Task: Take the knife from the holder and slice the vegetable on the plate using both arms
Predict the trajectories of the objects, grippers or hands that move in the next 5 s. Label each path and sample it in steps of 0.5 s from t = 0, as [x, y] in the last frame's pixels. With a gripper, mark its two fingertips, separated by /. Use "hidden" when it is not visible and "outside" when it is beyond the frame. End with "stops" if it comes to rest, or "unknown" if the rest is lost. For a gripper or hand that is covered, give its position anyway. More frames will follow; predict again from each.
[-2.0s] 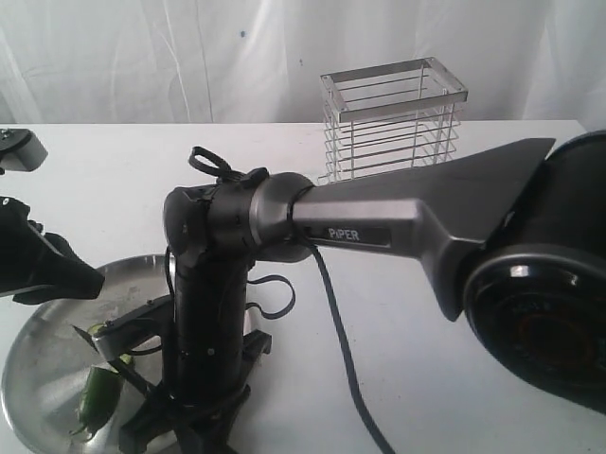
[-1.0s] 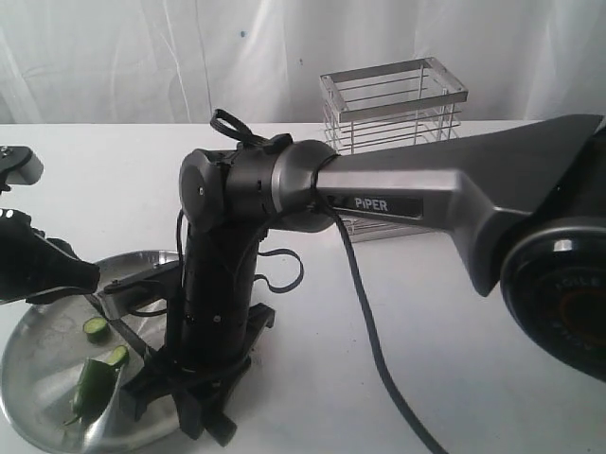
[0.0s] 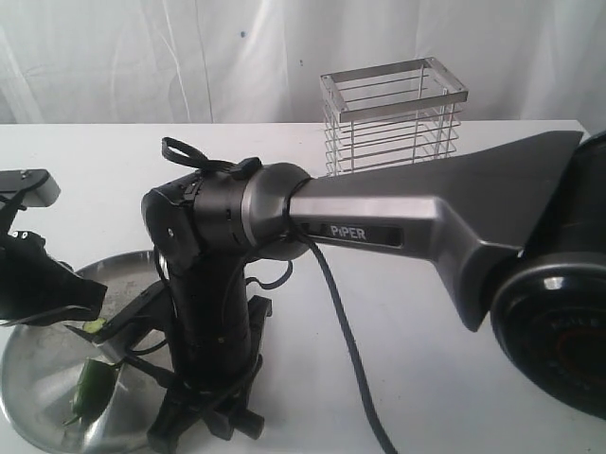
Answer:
black knife: [150, 369] [153, 366] [154, 376] [156, 381] [160, 377] [174, 369] [184, 349] [183, 317] [177, 333] stops
thin cucumber slice: [116, 358] [116, 358] hidden hidden hidden hidden hidden [138, 350] stops
left gripper: [98, 316]/[106, 288] [101, 340]/[112, 310] [104, 351]/[117, 320] [106, 358]/[125, 327] [108, 357]/[128, 322] [106, 335]/[124, 297] [84, 247]/[88, 210] [68, 191]/[63, 153] [70, 189]/[59, 153] outside outside
right gripper: [222, 436]/[237, 416] [227, 431]/[241, 411] [230, 440]/[243, 419] [235, 441]/[247, 419] [241, 433]/[253, 412] [255, 422]/[265, 401] [255, 399]/[265, 379] [237, 363]/[252, 343] [203, 358]/[239, 330] [123, 280]/[185, 258] [194, 300]/[227, 239]

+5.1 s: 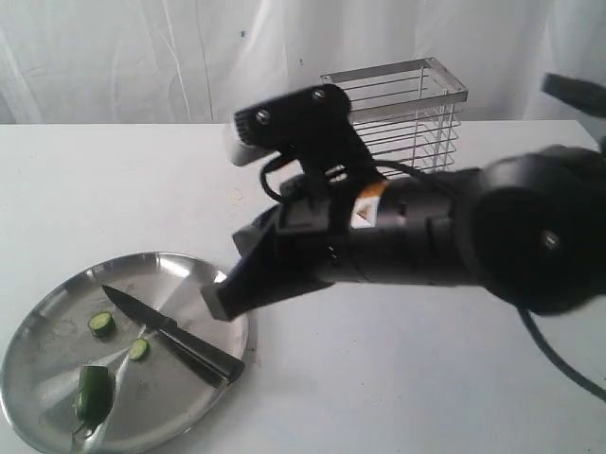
right gripper: [216, 310]/[241, 238] [314, 355]/[319, 254] [385, 391]/[380, 272] [396, 393]/[391, 269] outside outside outside outside outside outside outside

